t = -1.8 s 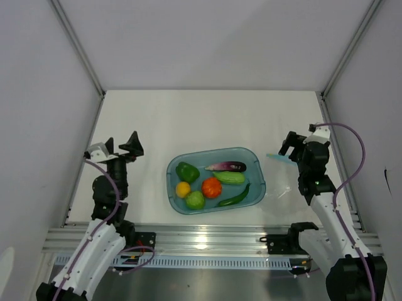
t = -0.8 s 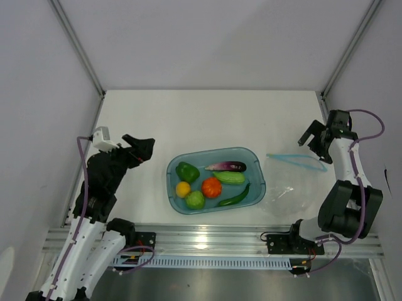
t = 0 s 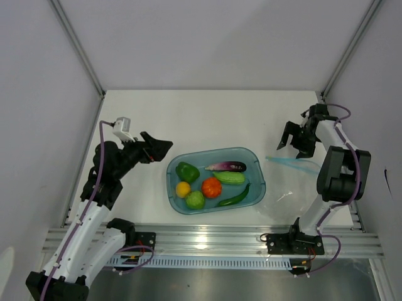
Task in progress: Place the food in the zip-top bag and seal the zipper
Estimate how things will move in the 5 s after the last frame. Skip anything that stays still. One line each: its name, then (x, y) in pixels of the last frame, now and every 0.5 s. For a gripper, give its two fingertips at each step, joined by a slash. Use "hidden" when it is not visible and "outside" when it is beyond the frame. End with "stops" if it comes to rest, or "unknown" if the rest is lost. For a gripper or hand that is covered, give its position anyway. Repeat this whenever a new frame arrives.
clear zip-top bag with blue zipper: (290, 190) (288, 192) (287, 194) (286, 196) (285, 197) (285, 196) (290, 173) (280, 151) (260, 152) (248, 156) (250, 154)
robot's left gripper: (155, 143)/(171, 142) (158, 143)/(173, 142) (161, 143)/(175, 143) (162, 144)/(176, 144) (162, 144)/(176, 144) (165, 145)/(178, 145) (178, 152)/(189, 151) (192, 154)/(202, 157) (194, 153)/(203, 158) (213, 170)/(225, 172) (224, 172)/(238, 170)
robot's right gripper: (279, 149)/(296, 157) (280, 151)/(298, 158) (271, 162)/(280, 166) (269, 170)/(278, 172) (273, 171)/(281, 172) (277, 174)/(277, 174) (292, 142)/(292, 142) (268, 135)/(268, 135) (246, 142)/(246, 142) (233, 148)/(233, 148) (235, 145)/(235, 145)

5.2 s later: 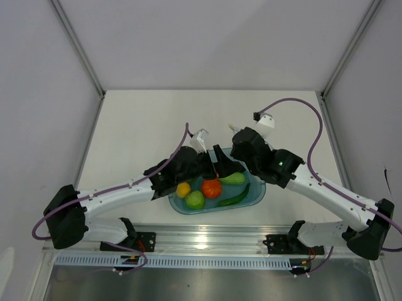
clear zip-top bag with blue zipper: (251, 154) (251, 153) (249, 152) (245, 155) (239, 163) (239, 162) (241, 162) (242, 163) (245, 163) (257, 164) (264, 169)
robot's left gripper: (225, 169)/(240, 167) (228, 164)/(243, 160) (236, 163)/(241, 162) (238, 164)/(238, 164) (234, 170)/(234, 170) (231, 169)/(231, 169) (232, 166)/(232, 166) (233, 168)/(233, 168) (234, 172)/(234, 172) (237, 174)/(237, 174) (242, 173)/(242, 173)
robot's right gripper: (235, 144)/(235, 144) (235, 142)/(235, 142) (233, 144)/(233, 144) (229, 146)/(237, 147) (230, 151)/(250, 150) (244, 145)/(264, 147) (255, 149)/(279, 150) (239, 160)/(258, 156) (253, 152)/(261, 151) (273, 154)/(273, 154) (282, 167)/(282, 167)

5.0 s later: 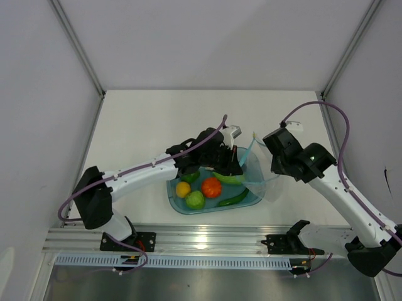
clear zip-top bag with blue zipper: (264, 169) (270, 172) (267, 174) (272, 176) (273, 178) (274, 178) stops
red-orange tomato: (212, 187) (212, 187) (212, 187) (212, 187) (212, 187) (212, 187) (212, 188) (217, 186) (232, 180) (247, 174) (262, 183)
robot's left gripper: (242, 173)/(242, 173) (240, 174)/(240, 174) (231, 171)/(242, 176) (201, 161)/(216, 166) (203, 170)/(218, 174) (207, 175)/(221, 177) (203, 181)/(218, 182) (208, 184)/(218, 185) (210, 167)/(220, 169) (240, 165)/(248, 166) (258, 173)/(267, 174)
robot's right gripper: (280, 166)/(280, 166) (279, 168)/(279, 168) (281, 169)/(281, 169) (284, 173)/(284, 173) (282, 172)/(282, 172) (285, 171)/(285, 171) (285, 172)/(285, 172) (284, 173)/(284, 173) (282, 173)/(282, 173) stops

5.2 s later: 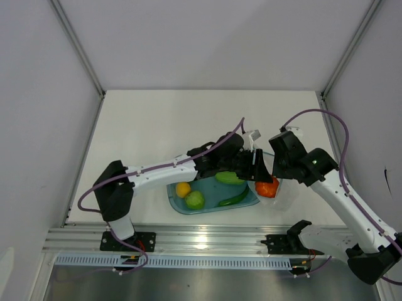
red-orange tomato: (267, 186) (281, 185) (286, 185) (286, 185) (287, 185) (287, 185) (288, 186) (289, 185) (289, 185) (287, 184) (284, 185)
round light green fruit: (195, 200) (195, 200) (195, 200) (195, 200) (195, 200) (195, 201) (200, 195) (217, 178) (240, 174) (256, 185) (268, 192)
robot's left gripper: (263, 180)/(272, 181) (252, 177)/(269, 181) (221, 167)/(240, 171) (181, 186)/(204, 185) (180, 198)/(202, 196) (185, 201)/(206, 199) (190, 195)/(207, 194) (209, 175)/(225, 176) (240, 172)/(254, 175) (251, 179)/(265, 182) (247, 176)/(266, 180)

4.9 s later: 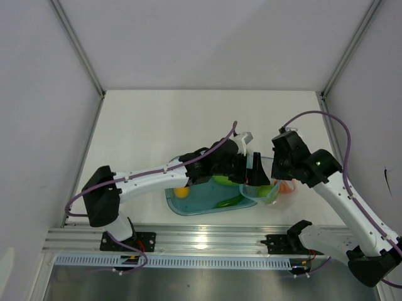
clear zip-top bag with blue zipper: (270, 182) (271, 179) (273, 176) (274, 172) (279, 177) (281, 181) (280, 181) (280, 182) stops
red-orange tomato: (285, 184) (283, 187) (279, 183) (274, 178) (286, 186) (295, 191) stops
round light green fruit: (266, 191) (277, 193) (275, 189) (273, 185) (280, 193) (286, 198) (286, 199) (285, 199) stops
yellow lemon: (181, 189) (181, 189) (181, 189) (181, 189) (181, 189) (181, 189) (181, 189) (180, 190) (189, 184) (198, 179) (227, 166)
robot's left gripper: (251, 179)/(269, 182) (236, 169)/(255, 173) (247, 171)/(251, 172) (272, 162)/(272, 162) (258, 185)/(259, 186) (222, 163)/(242, 170) (171, 182)/(193, 180) (172, 188)/(192, 185) (174, 193)/(192, 190) (184, 185)/(197, 184) (226, 164)/(235, 165)
robot's right gripper: (275, 173)/(275, 173) (278, 172)/(278, 172) (279, 172)/(279, 172) (285, 173)/(285, 173) (293, 171)/(293, 171) (289, 174)/(289, 174) (286, 176)/(286, 176) (284, 176)/(284, 176) (283, 176)/(283, 176) (283, 177)/(283, 177) (279, 178)/(279, 178)

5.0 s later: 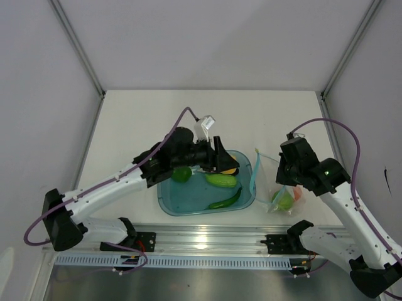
yellow lemon: (229, 165) (254, 177) (266, 184) (269, 185) (273, 181) stops
robot's left gripper: (229, 164)/(239, 165) (261, 179)/(271, 180) (264, 183)/(276, 183) (255, 182)/(276, 182) (239, 175)/(259, 178) (198, 168)/(219, 167) (174, 179)/(195, 174) (172, 182)/(192, 175) (173, 180)/(192, 172) (176, 179)/(194, 171) (182, 180)/(199, 173)

